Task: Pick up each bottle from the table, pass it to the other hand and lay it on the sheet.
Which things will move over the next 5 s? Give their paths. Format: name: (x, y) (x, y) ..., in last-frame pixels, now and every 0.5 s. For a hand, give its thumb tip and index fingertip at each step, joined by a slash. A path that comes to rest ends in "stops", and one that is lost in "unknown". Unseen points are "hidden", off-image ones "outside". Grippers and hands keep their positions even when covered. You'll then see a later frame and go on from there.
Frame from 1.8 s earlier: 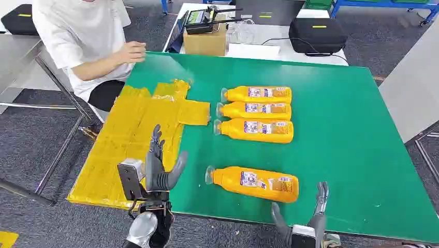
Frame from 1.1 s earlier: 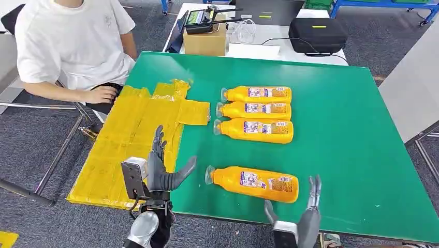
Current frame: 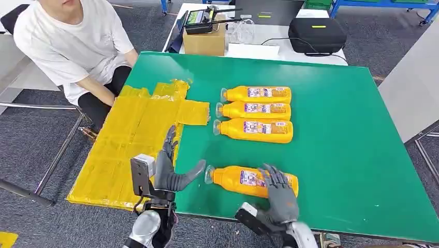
orange detergent bottle: (254, 182) (253, 177) (254, 174) (254, 176) (254, 176) (253, 166) (257, 160) (263, 159) (270, 141) (275, 124) (246, 130)
left robot hand: (204, 161)/(174, 126) (204, 161)/(174, 126) (201, 161)/(169, 125) (194, 162)/(161, 125) (192, 162)/(157, 124) (200, 162)/(167, 119) (202, 163)/(169, 120) (200, 165)/(166, 122) (217, 179)/(190, 130) (236, 196)/(220, 137) (236, 198)/(219, 138)
right robot hand: (251, 206)/(261, 169) (252, 196)/(258, 158) (257, 191)/(257, 151) (271, 195)/(268, 156) (278, 196)/(277, 159) (263, 184)/(264, 151) (261, 177)/(263, 148) (267, 175)/(269, 149) (264, 161)/(284, 139) (258, 146)/(293, 131) (238, 152)/(263, 128)

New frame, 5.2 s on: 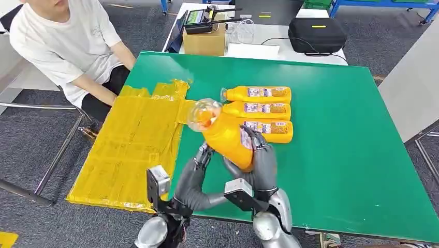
orange detergent bottle: (226, 137) (220, 143) (209, 151) (203, 157) (201, 157) (199, 153) (192, 148) (166, 147) (152, 153) (152, 150) (152, 149)
orange detergent bottle: (255, 130) (255, 130) (255, 130) (255, 130) (255, 130) (255, 130) (255, 130) (255, 130) (255, 130) (255, 130) (255, 164)
left robot hand: (232, 195)/(213, 138) (223, 180)/(196, 131) (219, 177)/(196, 125) (223, 180)/(206, 121) (222, 174)/(204, 126) (217, 165)/(196, 133) (205, 157)/(185, 135) (171, 159)/(165, 133) (165, 168)/(167, 137) (177, 166)/(178, 128) (170, 135)/(134, 94)
right robot hand: (225, 158)/(243, 126) (214, 165)/(239, 133) (205, 173)/(227, 140) (202, 180)/(217, 145) (202, 182)/(216, 143) (200, 185)/(219, 139) (199, 189)/(218, 137) (200, 197)/(210, 140) (206, 197)/(213, 140) (209, 194)/(216, 139) (210, 191)/(230, 143)
human hand: outside outside outside outside outside outside outside outside outside (218, 101)/(226, 105) (235, 143)/(236, 160)

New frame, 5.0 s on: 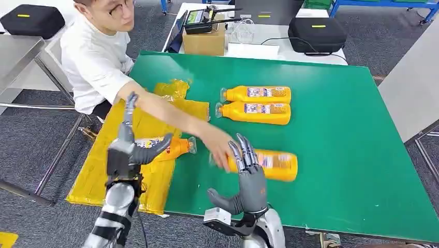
orange detergent bottle: (152, 149) (152, 149) (136, 105) stops
orange detergent bottle: (255, 164) (255, 177) (254, 178) (254, 175) (253, 164) (241, 161) (274, 136) (268, 122) (212, 143) (189, 156) (190, 158)
left robot hand: (170, 135)/(134, 94) (143, 133)/(78, 92) (150, 137)/(86, 92) (160, 139)/(101, 92) (164, 136)/(106, 89) (168, 134)/(110, 86) (198, 161)/(174, 116) (213, 182)/(199, 132) (209, 176)/(194, 126) (204, 174)/(194, 120) (202, 177)/(196, 120)
right robot hand: (210, 191)/(230, 143) (252, 198)/(267, 160) (266, 205)/(272, 167) (261, 194)/(270, 156) (266, 185)/(264, 156) (257, 180)/(258, 156) (265, 168)/(292, 145) (257, 158)/(287, 133) (222, 176)/(238, 142) (205, 187)/(215, 150) (203, 188)/(214, 151)
human hand: (235, 143)/(236, 160) (165, 136)/(172, 149) (134, 92)/(138, 102) (128, 58)/(132, 63) (128, 73)/(132, 74) outside outside outside outside outside outside

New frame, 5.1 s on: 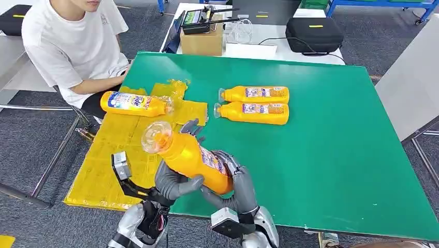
orange detergent bottle: (191, 158) (202, 160) (169, 145) (149, 139) (142, 146) (141, 147) (141, 147) (139, 144) (134, 125) (132, 121) (132, 122)
orange detergent bottle: (252, 113) (252, 113) (252, 113) (252, 113) (252, 113) (252, 164) (254, 183) (253, 183) (253, 183) (252, 184) (249, 178)
left robot hand: (202, 178)/(196, 120) (215, 175)/(194, 140) (186, 153)/(156, 132) (161, 151)/(159, 124) (150, 162)/(160, 127) (155, 159)/(159, 124) (158, 139)/(133, 107) (109, 109)/(48, 69) (98, 131)/(25, 89) (102, 141)/(24, 93) (110, 138)/(35, 90)
right robot hand: (203, 188)/(213, 151) (202, 193)/(218, 147) (220, 179)/(250, 134) (244, 180)/(264, 132) (250, 179)/(266, 133) (244, 181)/(259, 135) (240, 187)/(254, 142) (230, 202)/(247, 157) (269, 208)/(272, 168) (280, 211)/(280, 172) (274, 200)/(271, 162)
human hand: outside outside outside (115, 27)/(121, 29) (222, 84)/(221, 91) (246, 145)/(249, 156) (223, 138)/(229, 148) (139, 123)/(145, 131) (124, 110)/(128, 122) (112, 75)/(115, 86) (106, 63)/(112, 72)

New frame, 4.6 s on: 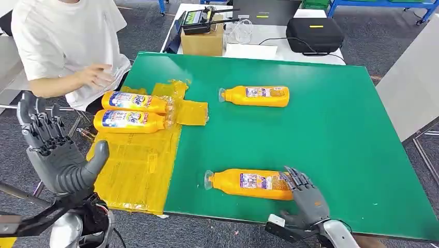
orange detergent bottle: (252, 184) (248, 177) (244, 169) (245, 160) (247, 151) (241, 135) (235, 119) (194, 139) (172, 154) (160, 150) (141, 142)
left robot hand: (104, 143)/(25, 93) (112, 137)/(38, 89) (120, 134)/(53, 87) (137, 140)/(83, 95) (161, 155)/(119, 108) (178, 170)/(145, 119) (195, 186)/(171, 129) (198, 182)/(174, 126) (194, 173)/(171, 118) (182, 161)/(154, 115) (164, 148)/(127, 117)
right robot hand: (281, 212)/(281, 173) (273, 197)/(269, 159) (268, 184)/(260, 151) (271, 177)/(261, 150) (267, 173)/(264, 146) (251, 167)/(262, 139) (235, 161)/(259, 132) (207, 176)/(221, 137) (193, 187)/(201, 146) (199, 183)/(210, 142) (211, 176)/(227, 134)
human hand: (110, 66)/(113, 77) (105, 62)/(112, 71) (112, 62)/(120, 71) (125, 64)/(132, 74) (124, 62)/(130, 70) outside outside outside outside outside outside

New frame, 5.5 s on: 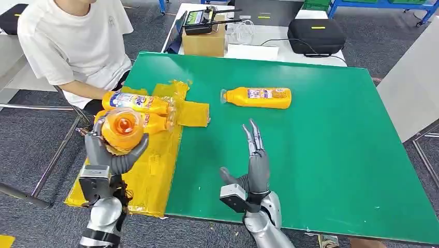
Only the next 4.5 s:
orange detergent bottle: (122, 133) (134, 143) (146, 153) (152, 154) (155, 149) (159, 163) (133, 160) (127, 142) (128, 138) (128, 138)
orange detergent bottle: (257, 97) (258, 98) (258, 98) (257, 123) (255, 163) (254, 173) (254, 172) (255, 170) (254, 164) (255, 157)
left robot hand: (147, 135)/(101, 119) (154, 151)/(132, 127) (161, 168)/(163, 136) (177, 167)/(179, 127) (200, 155)/(185, 107) (192, 144)/(156, 85) (171, 150)/(122, 88) (163, 151)/(112, 92) (163, 151)/(111, 94) (164, 152)/(116, 95)
right robot hand: (222, 169)/(244, 125) (231, 168)/(248, 126) (239, 166)/(252, 126) (241, 167)/(252, 127) (238, 169)/(251, 129) (218, 180)/(230, 139) (256, 189)/(256, 151) (276, 188)/(271, 152) (277, 183)/(270, 151) (276, 178)/(273, 151)
human hand: outside outside (180, 45)/(185, 49) (204, 83)/(206, 90) (244, 147)/(239, 158) (200, 145)/(191, 156) (122, 148)/(117, 162) (105, 134)/(102, 150) (111, 76)/(114, 83) outside

